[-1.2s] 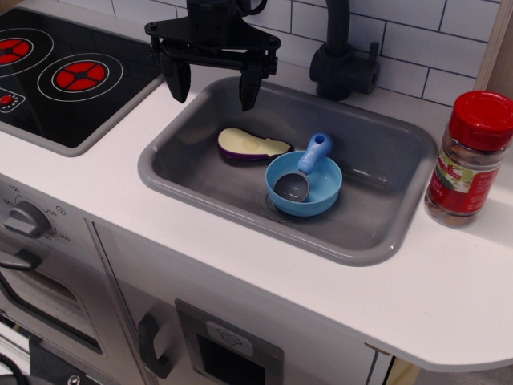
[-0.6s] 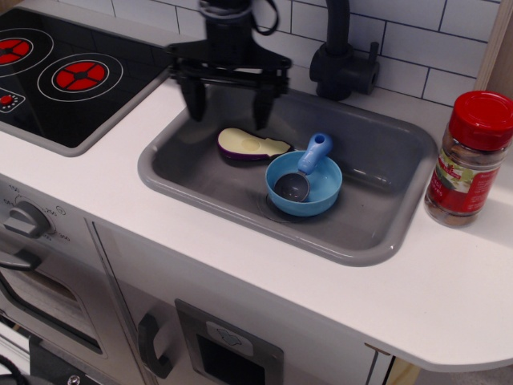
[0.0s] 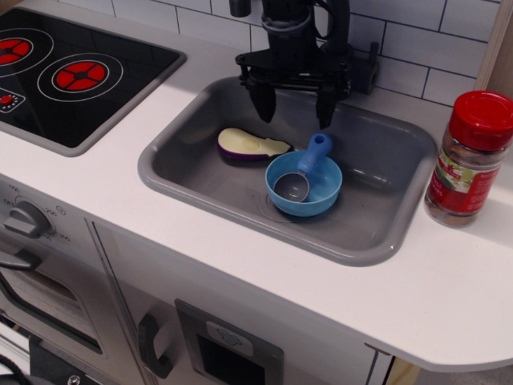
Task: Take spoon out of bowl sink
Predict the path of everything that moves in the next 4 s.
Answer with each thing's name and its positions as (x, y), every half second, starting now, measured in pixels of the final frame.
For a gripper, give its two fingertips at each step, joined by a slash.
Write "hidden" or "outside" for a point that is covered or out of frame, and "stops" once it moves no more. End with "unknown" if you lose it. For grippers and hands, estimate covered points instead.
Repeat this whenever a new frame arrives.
blue-handled gray spoon: (303, 169) (303, 169) (303, 169) (302, 170) (296, 157) (272, 137) (237, 161) (239, 181) (241, 192)
black robot gripper: (267, 122)/(324, 128) (285, 137)/(341, 145) (291, 146)/(347, 155) (294, 150)/(338, 157) (290, 138)/(323, 142) (261, 116)/(296, 115) (219, 143)/(251, 137) (215, 168)/(243, 159) (216, 182)/(243, 172)

